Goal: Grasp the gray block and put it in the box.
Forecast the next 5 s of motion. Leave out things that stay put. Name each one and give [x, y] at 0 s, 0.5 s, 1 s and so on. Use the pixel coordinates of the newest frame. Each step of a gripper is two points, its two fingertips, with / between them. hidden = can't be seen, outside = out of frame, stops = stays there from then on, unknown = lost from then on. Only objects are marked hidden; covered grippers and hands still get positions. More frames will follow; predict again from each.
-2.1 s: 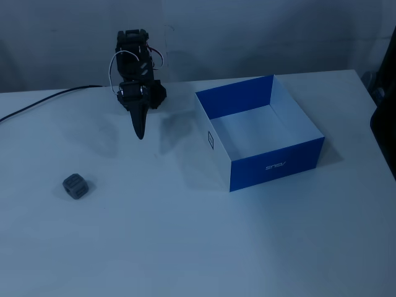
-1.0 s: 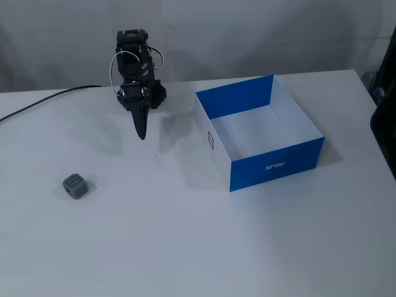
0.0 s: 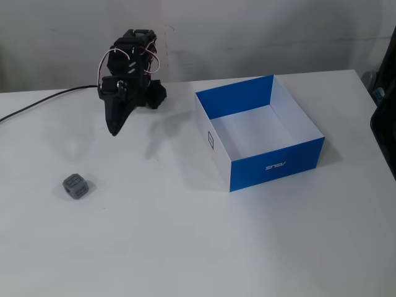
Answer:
gray block: [75, 186] [75, 186] [75, 186] [75, 186] [75, 186] [75, 186] [75, 186] [75, 186] [75, 186] [79, 184] [83, 181]
black gripper: [113, 135]/[115, 135] [105, 135]/[107, 135] [99, 137]/[101, 138] [92, 140]/[96, 141] [85, 144]/[90, 144] [63, 152]/[85, 149] [53, 164]/[83, 159] [55, 174]/[86, 167] [61, 184]/[90, 174] [66, 184]/[91, 175] [71, 185]/[92, 175]

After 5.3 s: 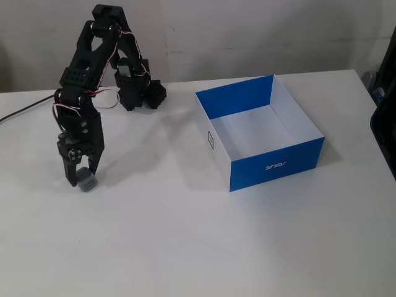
gray block: [85, 179] [87, 164] [103, 144] [135, 126] [180, 101] [206, 80] [224, 79] [238, 120] [243, 129] stops
black gripper: [74, 186]/[92, 175] [75, 170]/[94, 160] [93, 150]/[109, 138] [129, 132]/[139, 121] [180, 109]/[179, 97] [211, 85]/[202, 76] [231, 83]/[219, 76] [245, 84]/[224, 85] [223, 91]/[216, 90] [172, 97]/[172, 96] [135, 104]/[137, 103]

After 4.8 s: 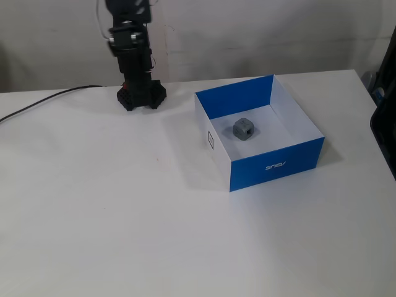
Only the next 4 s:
black gripper: [139, 100]/[140, 100] [129, 110]/[131, 109] [122, 120]/[124, 120] [134, 134]/[135, 134] [138, 140]/[139, 140] stops

